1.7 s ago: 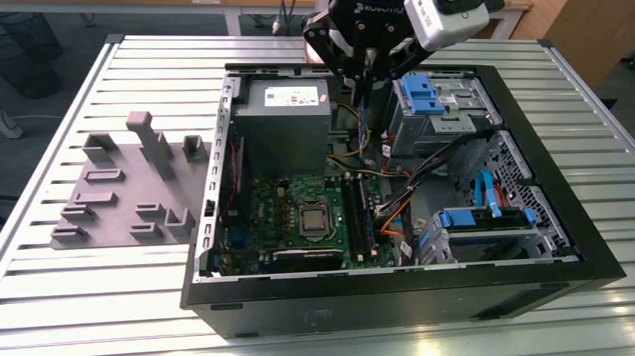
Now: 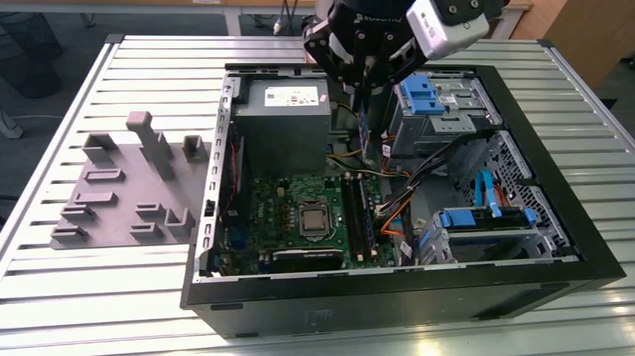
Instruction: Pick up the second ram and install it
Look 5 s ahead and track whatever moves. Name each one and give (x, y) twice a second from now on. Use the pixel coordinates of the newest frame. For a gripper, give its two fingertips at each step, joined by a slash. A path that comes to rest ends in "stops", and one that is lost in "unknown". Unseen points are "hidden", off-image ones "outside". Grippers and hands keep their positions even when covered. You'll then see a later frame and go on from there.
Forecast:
blue RAM stick: (363, 131) (363, 132) (362, 133) (362, 134) (361, 135) (361, 135) (361, 137) (362, 140) (362, 144) (361, 149) (360, 154)
gripper: (359, 110)/(355, 110) (358, 111)/(355, 111) (358, 113)/(354, 113) (358, 115)/(354, 115) (358, 116)/(354, 115) (358, 116)/(354, 116) (358, 116)/(354, 116) (358, 121)/(354, 121) (357, 126)/(353, 126) (356, 131)/(352, 131) (355, 136)/(351, 136)

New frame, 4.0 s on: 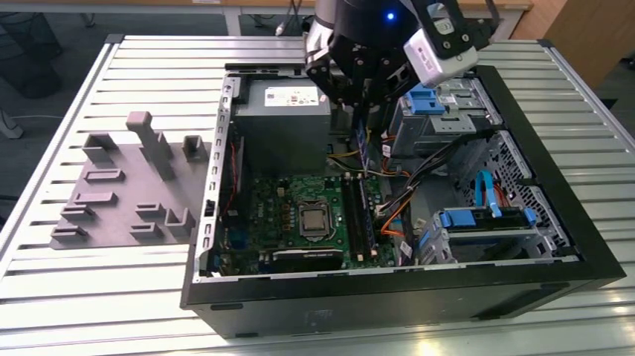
blue RAM stick: (362, 144) (361, 149) (360, 154) (359, 158) (359, 164) (359, 169) (359, 174) (359, 178) (358, 183) (358, 187) (357, 192)
gripper: (357, 126)/(353, 126) (356, 131)/(352, 131) (355, 136)/(351, 136) (354, 141)/(351, 141) (354, 146)/(351, 146) (353, 151)/(350, 151) (353, 155)/(350, 155) (353, 159)/(350, 160) (352, 163)/(349, 163) (352, 167)/(349, 168) (351, 176)/(348, 176)

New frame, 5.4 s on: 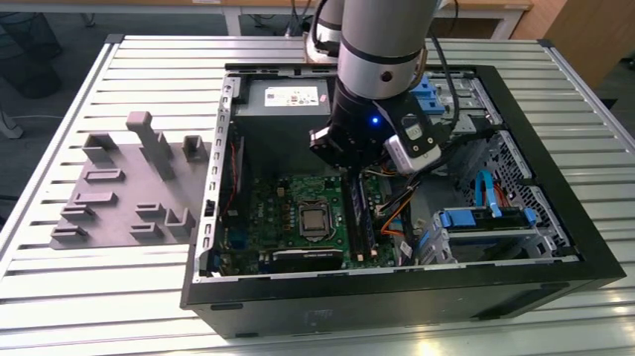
blue RAM stick: (356, 195) (355, 197) (354, 200) (354, 202) (354, 203) (354, 204) (355, 205) stops
gripper: (350, 178)/(348, 179) (350, 182)/(347, 182) (349, 185)/(346, 185) (349, 189)/(346, 189) (349, 190)/(347, 190) (349, 191)/(347, 191) (349, 193)/(347, 193) (350, 197)/(348, 197) stops

